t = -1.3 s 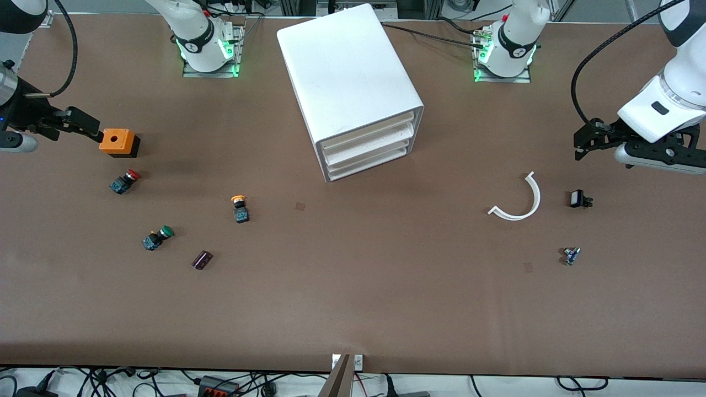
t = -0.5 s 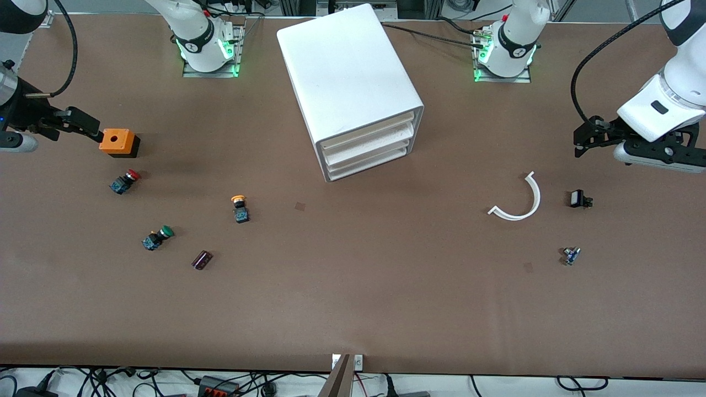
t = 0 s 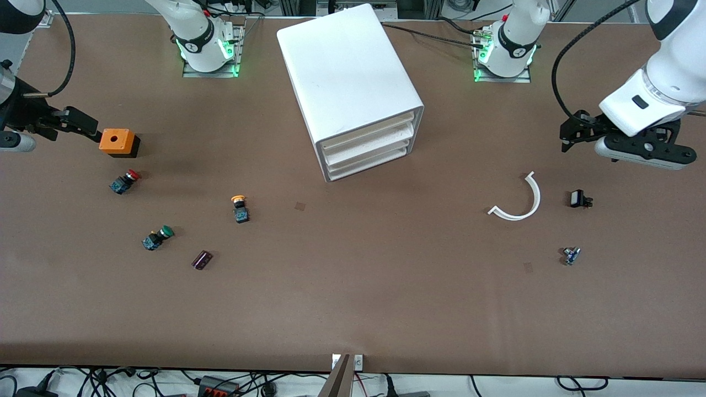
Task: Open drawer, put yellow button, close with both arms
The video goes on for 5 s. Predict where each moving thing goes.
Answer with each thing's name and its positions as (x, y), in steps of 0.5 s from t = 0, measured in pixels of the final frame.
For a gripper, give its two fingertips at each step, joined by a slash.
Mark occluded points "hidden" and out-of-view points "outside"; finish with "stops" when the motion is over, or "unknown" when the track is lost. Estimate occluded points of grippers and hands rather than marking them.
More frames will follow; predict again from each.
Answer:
yellow push button: (240, 208) (240, 208) (240, 208) (240, 208) (240, 208) (240, 208) (240, 208) (240, 208) (241, 207) (242, 207) (251, 193)
white drawer: (360, 105) (360, 105) (360, 105) (360, 105) (360, 105) (360, 105) (360, 105) (367, 124) (378, 149) (380, 155) (381, 156)
robot's left gripper: (564, 149)/(610, 158) (540, 145)/(581, 157) (465, 123)/(493, 138) (415, 140)/(429, 156) (392, 132)/(399, 149) (385, 121)/(388, 133) (383, 124)/(384, 128) (395, 146)/(396, 150) (409, 177)/(410, 181) (414, 184)/(417, 195) (433, 189)/(443, 208)
robot's right gripper: (57, 137)/(98, 139) (57, 138)/(98, 139) (73, 146)/(112, 147) (141, 174)/(177, 169) (186, 200)/(217, 194) (216, 210)/(246, 203) (225, 213)/(253, 206) (228, 214)/(255, 207) (236, 212)/(248, 209) (233, 218)/(245, 215) (215, 208)/(230, 206)

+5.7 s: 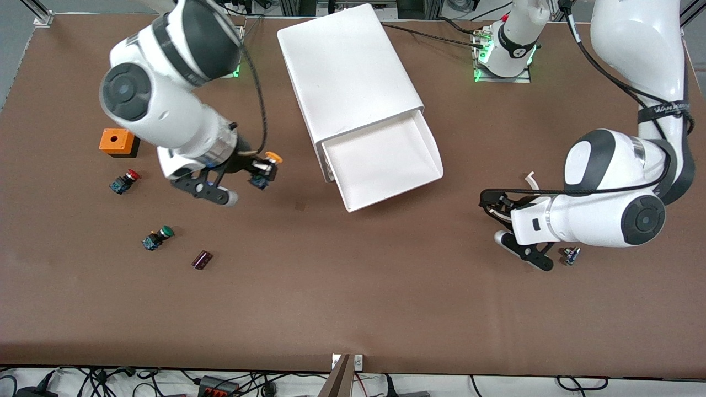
yellow push button: (265, 170) (320, 164) (360, 161) (378, 160) (382, 161) (383, 161) (383, 161) (383, 161) (383, 161) (380, 156) (375, 144)
white drawer: (381, 156) (381, 156) (381, 156) (381, 156) (381, 156) (381, 156) (381, 156) (381, 156) (381, 156) (378, 150) (371, 134)
robot's left gripper: (480, 203)/(508, 221) (508, 225)/(543, 240) (518, 238)/(555, 244) (515, 237)/(552, 243) (514, 237)/(550, 242) (513, 237)/(550, 241) (511, 234)/(548, 238) (483, 233)/(518, 229) (417, 225)/(449, 215) (390, 207)/(421, 198) (378, 175)/(410, 169)
robot's right gripper: (256, 172)/(271, 177) (315, 155)/(326, 165) (361, 156)/(368, 169) (372, 155)/(377, 169) (378, 156)/(382, 169) (370, 147)/(377, 179) (313, 159)/(327, 193) (226, 183)/(252, 211) (161, 201)/(192, 222) (107, 206)/(143, 220) (76, 208)/(114, 216)

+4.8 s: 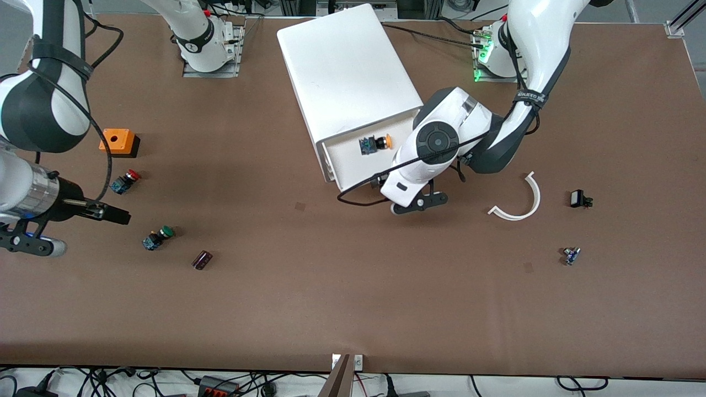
white drawer: (373, 139) (367, 125) (362, 110) (360, 105) stops
robot's left gripper: (380, 184)/(412, 177) (371, 161)/(402, 156) (365, 148)/(395, 143) (367, 152)/(398, 146) (409, 187)/(444, 180) (480, 191)/(522, 192) (547, 164)/(591, 167) (575, 131)/(620, 133) (576, 137)/(620, 141) (574, 143)/(620, 147) (572, 148)/(618, 154)
robot's right gripper: (89, 210)/(127, 219) (28, 195)/(69, 201) (17, 169)/(61, 173) (27, 157)/(70, 161) (34, 152)/(76, 155) (36, 151)/(78, 155) stops

